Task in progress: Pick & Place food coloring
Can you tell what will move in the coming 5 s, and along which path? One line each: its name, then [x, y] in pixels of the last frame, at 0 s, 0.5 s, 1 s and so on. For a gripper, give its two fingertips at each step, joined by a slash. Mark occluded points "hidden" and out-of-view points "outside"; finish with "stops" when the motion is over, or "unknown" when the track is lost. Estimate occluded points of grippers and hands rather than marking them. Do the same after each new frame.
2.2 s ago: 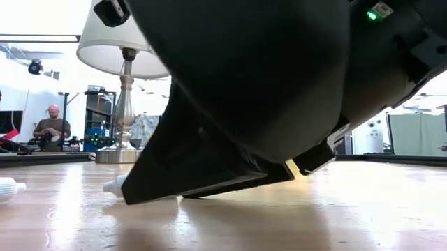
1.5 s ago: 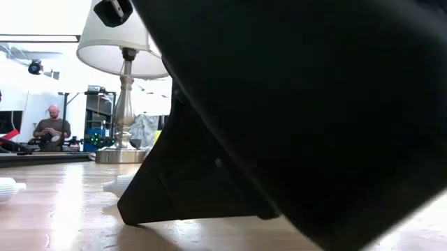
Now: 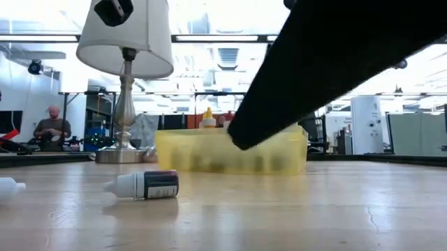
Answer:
dark food coloring bottle with white cap: [142, 185] [142, 185] [142, 185] [142, 185] [142, 185] [142, 185] [142, 185] [142, 185] [142, 185] [142, 180] [143, 159]
robot's right gripper: [230, 146]/[235, 146] [238, 187]/[234, 177] [200, 171]/[203, 170] [199, 180]/[196, 175] [168, 178]/[173, 171] [161, 171]/[166, 165] [163, 173]/[163, 168] [175, 196]/[172, 183] [163, 189]/[162, 177] [161, 204]/[161, 190] [143, 218]/[146, 208]

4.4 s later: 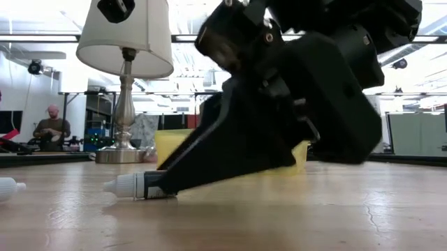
dark food coloring bottle with white cap: [142, 185] [143, 163] [144, 141] [145, 106] hidden hidden hidden hidden hidden hidden hidden
robot's right gripper: [160, 192]/[159, 179] [139, 216]/[142, 204] [145, 201]/[146, 197] [133, 68]/[136, 74] outside outside outside stops

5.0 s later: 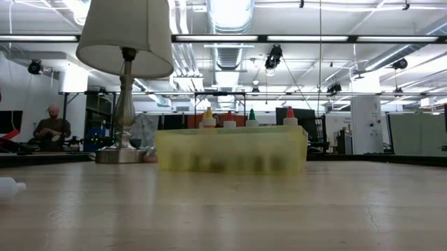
dark food coloring bottle with white cap: hidden hidden hidden hidden hidden hidden hidden [244, 10] [254, 73] [250, 95] [245, 117]
robot's left gripper: outside outside outside outside outside outside outside [237, 8]/[237, 6] [249, 69]/[249, 68] [249, 103]/[249, 102] [239, 110]/[239, 110]

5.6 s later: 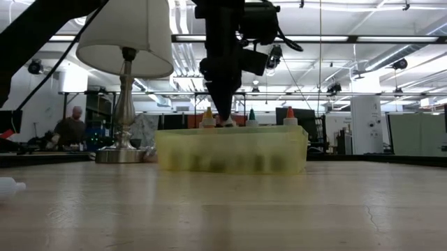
robot's left gripper: [224, 119]/[224, 119] [218, 136]/[218, 136] [220, 137]/[219, 137] [222, 137]/[221, 137] [226, 138]/[225, 138] [225, 139]/[224, 139] [222, 149]/[220, 149] [225, 148]/[221, 149] [226, 135]/[223, 135] [220, 81]/[218, 78] [187, 7]/outside

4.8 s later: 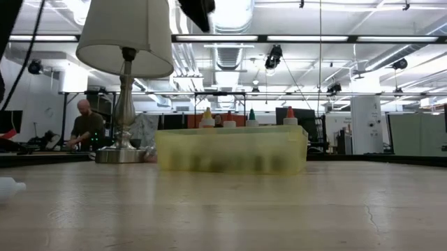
food coloring bottle with white cap: [8, 189] [8, 189] [8, 189] [8, 189] [8, 189] [8, 189] [8, 189] [5, 188] [8, 188] [9, 180] [14, 146]
robot's left gripper: [205, 32]/[202, 27] outside outside outside outside outside outside outside outside outside outside/[11, 113]

